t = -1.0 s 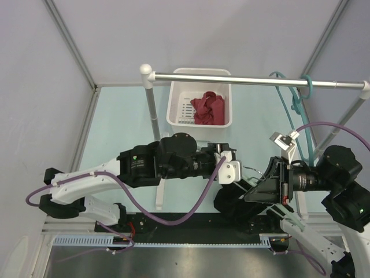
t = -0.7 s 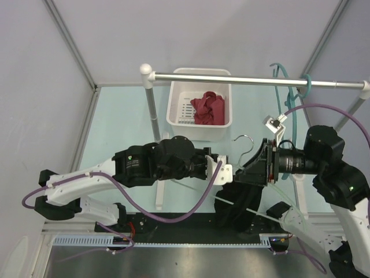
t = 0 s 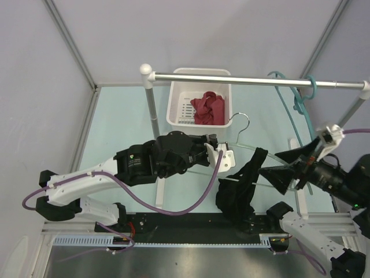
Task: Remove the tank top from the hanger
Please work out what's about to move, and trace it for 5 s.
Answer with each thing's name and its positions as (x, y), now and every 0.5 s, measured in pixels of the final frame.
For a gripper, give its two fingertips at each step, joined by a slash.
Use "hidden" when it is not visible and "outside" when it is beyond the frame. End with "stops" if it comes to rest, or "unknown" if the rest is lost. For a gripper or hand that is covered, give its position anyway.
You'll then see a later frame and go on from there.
black tank top: (238, 190) (237, 185) (237, 184) (237, 183) (243, 184) (250, 185) (255, 190) (255, 195) (250, 195) stops
pale green hanger with metal hook: (236, 160) (233, 150) (230, 148) (232, 147) (229, 149) (225, 150) (220, 142) (217, 137) (215, 144) (214, 165) (234, 179)
teal plastic hanger: (298, 124) (295, 116) (295, 115) (297, 115) (297, 115) (297, 118) (299, 120) (298, 118) stops
robot's left gripper: (216, 136)/(216, 137) (208, 131)/(208, 131) (209, 130)/(210, 131) (212, 130)/(213, 131) (214, 133)/(214, 133) (204, 134)/(204, 135) (199, 125)/(199, 125) (188, 121)/(188, 122) (186, 124)/(187, 124) (195, 141)/(195, 141) (224, 154)/(224, 154)
robot's right gripper: (259, 169)/(273, 155) (274, 171)/(289, 158) (256, 163)/(266, 157) (252, 155)/(257, 152) (256, 152)/(256, 152) (285, 167)/(285, 167) (306, 172)/(306, 172) (283, 169)/(283, 169) (273, 178)/(290, 168) (287, 192)/(297, 174) (266, 193)/(271, 184)

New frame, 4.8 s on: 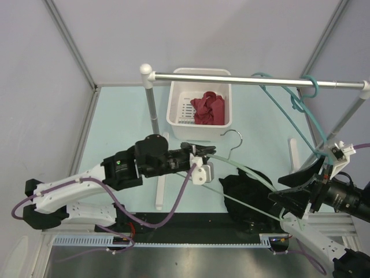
black tank top: (249, 195) (249, 195) (249, 195) (249, 195) (249, 195) (249, 195) (249, 194) (249, 194) (241, 181) (214, 125) (208, 107)
pale green hanger with metal hook: (229, 178) (241, 181) (256, 160) (273, 134) (281, 126) (285, 127) (289, 128) (289, 133) (277, 127) (274, 126) (270, 122)
teal plastic hanger: (297, 116) (297, 119) (294, 120) (289, 123) (289, 122) (299, 120) (307, 120) (303, 130) (296, 121) (296, 126) (293, 123)
robot's left gripper: (216, 150)/(216, 150) (229, 149)/(229, 150) (203, 126)/(214, 156) (210, 166)/(216, 188) (215, 174)/(229, 194) (216, 176)/(233, 193) (239, 192)/(252, 212) (240, 196)/(248, 205) (235, 185)/(235, 185) (207, 114)/(207, 114) (208, 72)/(208, 72)
robot's right gripper: (269, 194)/(278, 180) (268, 191)/(269, 190) (287, 180)/(288, 178) (294, 146)/(295, 146) (294, 135)/(295, 135) (293, 133)/(294, 134) (285, 139)/(300, 148) (293, 156)/(310, 156) (314, 164)/(329, 160) (337, 172)/(352, 164) (331, 166)/(347, 160)

